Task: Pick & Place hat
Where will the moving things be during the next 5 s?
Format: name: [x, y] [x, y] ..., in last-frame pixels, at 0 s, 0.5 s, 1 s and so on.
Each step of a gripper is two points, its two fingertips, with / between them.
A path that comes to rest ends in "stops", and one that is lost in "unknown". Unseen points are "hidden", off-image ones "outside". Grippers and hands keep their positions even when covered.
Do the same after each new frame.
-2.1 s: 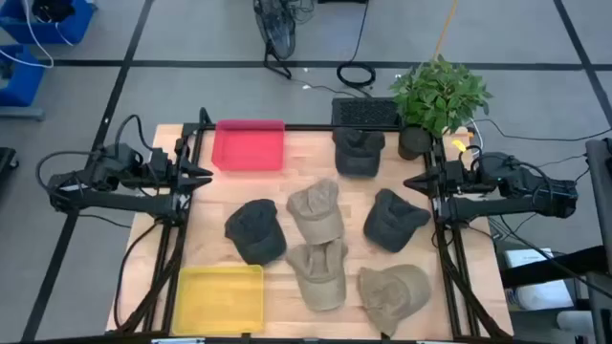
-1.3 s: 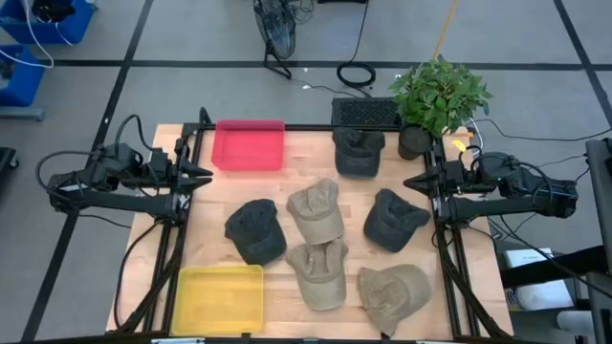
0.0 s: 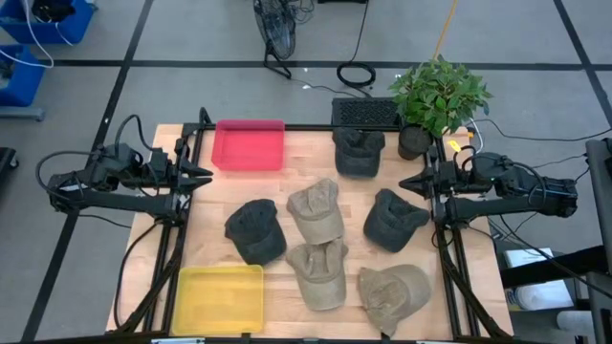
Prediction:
robot's left gripper: [216, 174]/[216, 179] [216, 174]/[216, 179] [216, 173]/[215, 178] [207, 161]/[206, 166] [240, 170]/[240, 174] [280, 174]/[280, 179] [256, 188]/[255, 193] [265, 191]/[265, 196] [260, 191]/[261, 196] [255, 203]/[257, 213] [247, 210]/[252, 226]
robot's right gripper: [397, 184]/[397, 184] [397, 184]/[397, 184] [396, 182]/[396, 182] [392, 181]/[392, 181] [361, 185]/[361, 183] [341, 188]/[341, 181] [365, 200]/[365, 193] [370, 192]/[370, 185] [370, 185]/[371, 178] [369, 189]/[370, 182] [369, 192]/[370, 185]

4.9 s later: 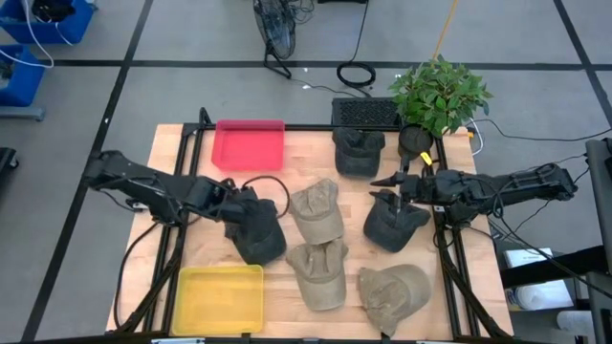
black cap: [255, 231] [255, 231] [255, 231] [255, 231] [256, 232] [256, 232] [252, 231] [249, 208] [247, 180] [246, 151] [247, 151]
robot's left gripper: [246, 207]/[251, 224] [245, 215]/[249, 227] [246, 208]/[252, 225] [246, 208]/[252, 224] [246, 211]/[252, 227] [247, 217]/[250, 225] [244, 224]/[244, 224] [241, 211]/[241, 212] [238, 174]/[238, 174] [241, 140]/[241, 140] [241, 125]/[241, 125]

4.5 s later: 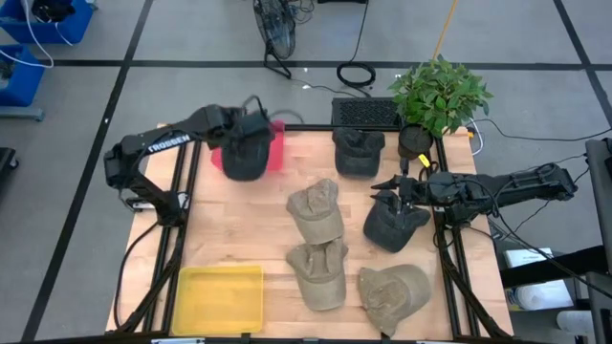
red plastic tray: [249, 145] [245, 151] [242, 157] [241, 159] [241, 159] [241, 159] [241, 159] [241, 158] [241, 158] [241, 157] [239, 150]
robot's left gripper: [241, 140]/[241, 140] [241, 125]/[241, 125] [242, 137]/[242, 137] [236, 138]/[236, 139] [241, 146]/[241, 147] [241, 142]/[240, 149] [271, 137]/[271, 146] [303, 152]/[304, 162] [295, 169]/[296, 180] [252, 193]/[251, 202] [242, 177]/[242, 186]

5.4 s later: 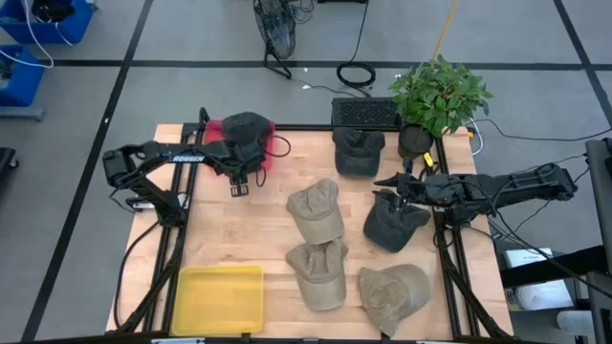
black cap: [358, 151] [358, 151] [358, 151] [358, 151] [358, 151] [358, 151] [358, 153] [358, 153] [359, 152] [350, 153] [338, 179]
robot's left gripper: [240, 166]/[241, 175] [236, 170]/[238, 179] [253, 160]/[256, 169] [271, 154]/[274, 165] [277, 159]/[279, 170] [278, 159]/[279, 170] [277, 161]/[278, 172] [277, 162]/[278, 172] [277, 161]/[279, 171] [294, 172]/[294, 182] [305, 177]/[305, 189]
robot's right gripper: [372, 190]/[373, 184] [371, 191]/[373, 185] [369, 185]/[371, 179] [363, 170]/[366, 164] [363, 151]/[365, 146] [359, 151]/[362, 146] [358, 151]/[362, 145] [358, 160]/[363, 149] [360, 153]/[361, 153] [352, 155]/[352, 155] [343, 184]/[343, 184]

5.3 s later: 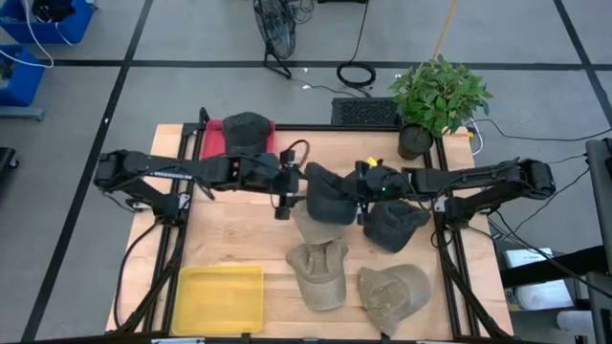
black cap: [331, 195] [329, 204] [329, 202] [331, 197] [312, 191] [285, 171] [253, 149] [249, 143] [245, 137] stops
robot's left gripper: [315, 180]/[313, 197] [329, 188]/[325, 208] [328, 193]/[326, 201] [321, 197]/[321, 198] [306, 194]/[306, 194] [275, 166]/[275, 166] [244, 151]/[244, 151] [240, 133]/[240, 133] [241, 137]/[241, 138] stops
robot's right gripper: [338, 197]/[338, 197] [336, 203]/[336, 203] [336, 202]/[336, 202] [335, 198]/[335, 198] [337, 202]/[337, 196] [345, 202]/[345, 192] [347, 201]/[347, 192] [348, 199]/[348, 190] [348, 191]/[349, 182] stops

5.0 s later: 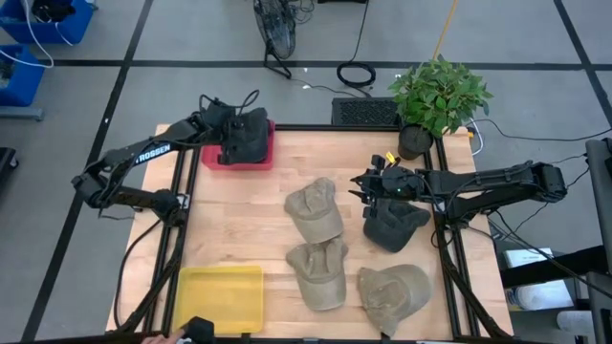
robot's left gripper: [241, 133]/[241, 140] [241, 121]/[244, 132] [253, 139]/[259, 144] [244, 144]/[248, 147] [250, 157]/[253, 161] [245, 132]/[249, 136] [251, 144]/[254, 148] [248, 138]/[251, 142] [243, 140]/[247, 144] [234, 139]/[237, 143] [238, 128]/[242, 132]

